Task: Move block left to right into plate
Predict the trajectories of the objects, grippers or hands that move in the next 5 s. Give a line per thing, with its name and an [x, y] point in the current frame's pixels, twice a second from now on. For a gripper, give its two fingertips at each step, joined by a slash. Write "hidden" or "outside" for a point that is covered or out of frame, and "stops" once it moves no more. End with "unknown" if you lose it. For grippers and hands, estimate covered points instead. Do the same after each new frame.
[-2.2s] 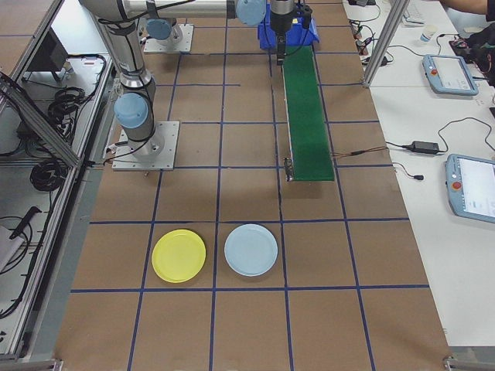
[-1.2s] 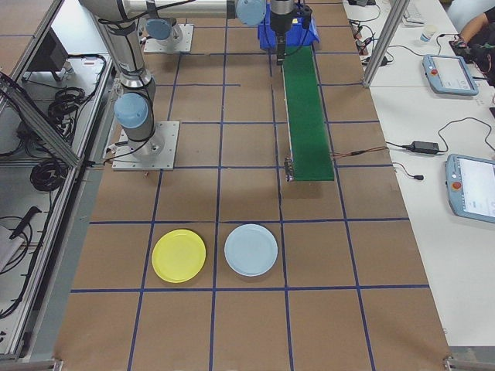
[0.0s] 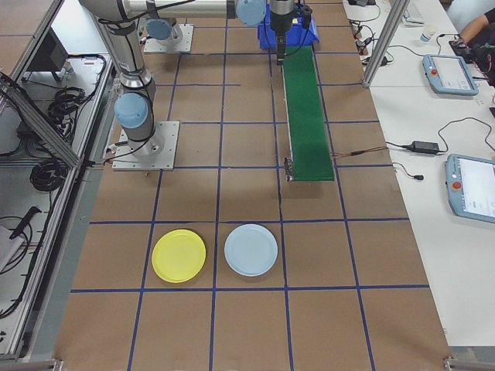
robot's left gripper: outside outside outside [281, 3]/[283, 12] [280, 12]/[282, 21] [279, 16]/[281, 25] [279, 21]/[280, 29] [277, 29]/[278, 31] [278, 19]/[279, 22] [288, 7]/[289, 10] [302, 25]/[302, 28]

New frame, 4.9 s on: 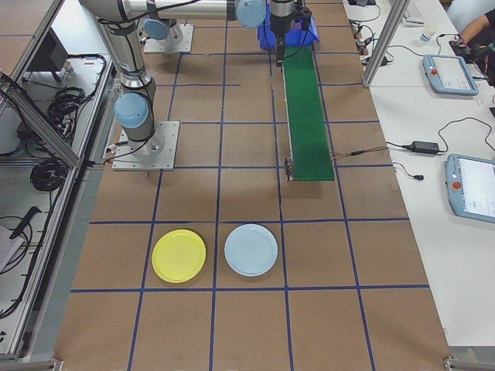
purple block: hidden hidden [295, 53] [295, 55] [296, 59] [297, 64] [298, 68] [299, 72] [299, 77] [300, 82] [301, 87]
robot's left gripper: [300, 21]/[300, 24] [302, 39]/[302, 44] [297, 43]/[297, 54] [296, 31]/[295, 42] [297, 9]/[298, 20] [295, 10]/[295, 20] [294, 18]/[295, 27] [296, 29]/[296, 32] [296, 18]/[296, 21] [295, 12]/[296, 15] [301, 35]/[302, 38]
robot's right gripper: [280, 51]/[280, 66] [280, 51]/[280, 67] [280, 51]/[280, 66] [280, 51]/[281, 66] [280, 51]/[281, 66] [280, 51]/[280, 66] [280, 51]/[280, 66] [280, 51]/[280, 66] [280, 51]/[280, 66] [281, 53]/[282, 68] [287, 75]/[285, 91]

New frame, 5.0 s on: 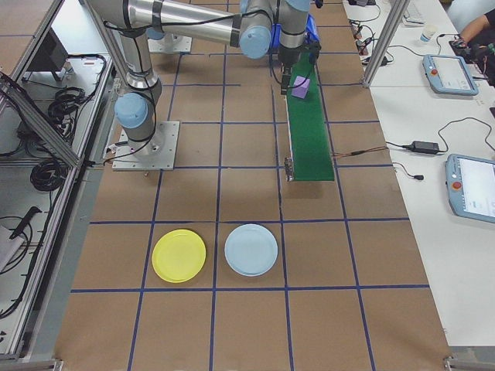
purple block: [301, 87] [302, 93] [302, 99] [303, 104] [304, 110] [305, 115] [306, 120] [307, 126] [308, 132] [309, 135] [308, 145]
robot's left gripper: [302, 37]/[302, 40] [298, 44]/[300, 54] [296, 39]/[298, 49] [288, 6]/[291, 16] outside outside outside outside stops
robot's right gripper: [287, 79]/[285, 95] [290, 109]/[283, 125] [295, 114]/[288, 131] [293, 115]/[285, 132] [294, 120]/[286, 136] [298, 114]/[289, 131] [312, 112]/[302, 130] [315, 116]/[306, 134] [314, 120]/[305, 137] [309, 132]/[307, 136] [310, 140]/[308, 145]

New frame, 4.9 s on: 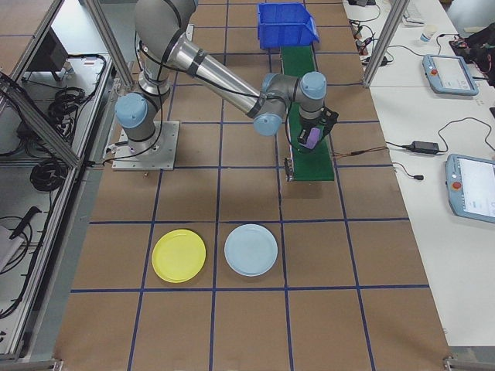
purple block: [311, 138] [294, 175] [277, 212] [260, 245] [246, 248] stops
yellow block: hidden hidden hidden [300, 105] [301, 110] [301, 116] [302, 122] [303, 128] [304, 134] [304, 141] [303, 147]
robot's right gripper: [310, 137]/[308, 141] [308, 170]/[305, 175] [286, 218]/[283, 225] [259, 235]/[251, 252] [249, 240]/[242, 254] [249, 234]/[238, 256] [267, 227]/[257, 251] [307, 163]/[307, 185] [313, 115]/[316, 134] [308, 126]/[313, 143] [307, 134]/[311, 150]

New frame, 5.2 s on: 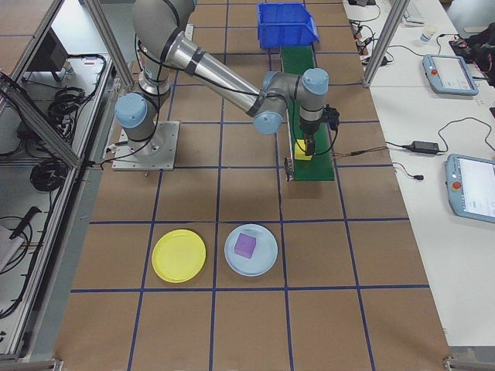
yellow block: [303, 150] [303, 157] [302, 164] [289, 188] [251, 216] [214, 235] [187, 249] [172, 256] [175, 254] [178, 251] [179, 250]
robot's right gripper: [307, 139]/[309, 156] [306, 153]/[305, 169] [304, 167]/[304, 169] [297, 188]/[297, 189] [253, 215]/[252, 218] [190, 248]/[186, 257] [174, 250]/[168, 268] [176, 246]/[167, 269] [182, 242]/[172, 269] [188, 241]/[179, 268] [226, 208]/[222, 235]

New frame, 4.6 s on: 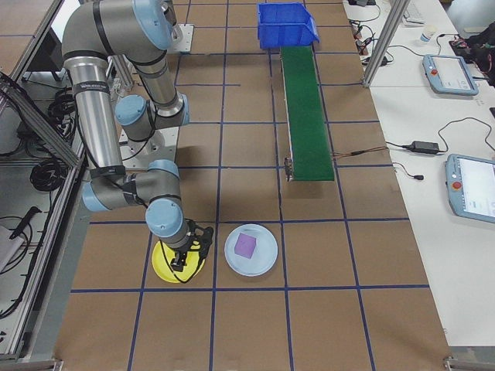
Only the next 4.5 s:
robot's right gripper: [194, 238]/[186, 266] [234, 195]/[231, 221] [262, 154]/[258, 177] [285, 106]/[285, 127] [289, 61]/[289, 79] [281, 45]/[277, 62] [271, 42]/[268, 58] [266, 42]/[265, 57] [263, 39]/[261, 53] [262, 39]/[260, 53]

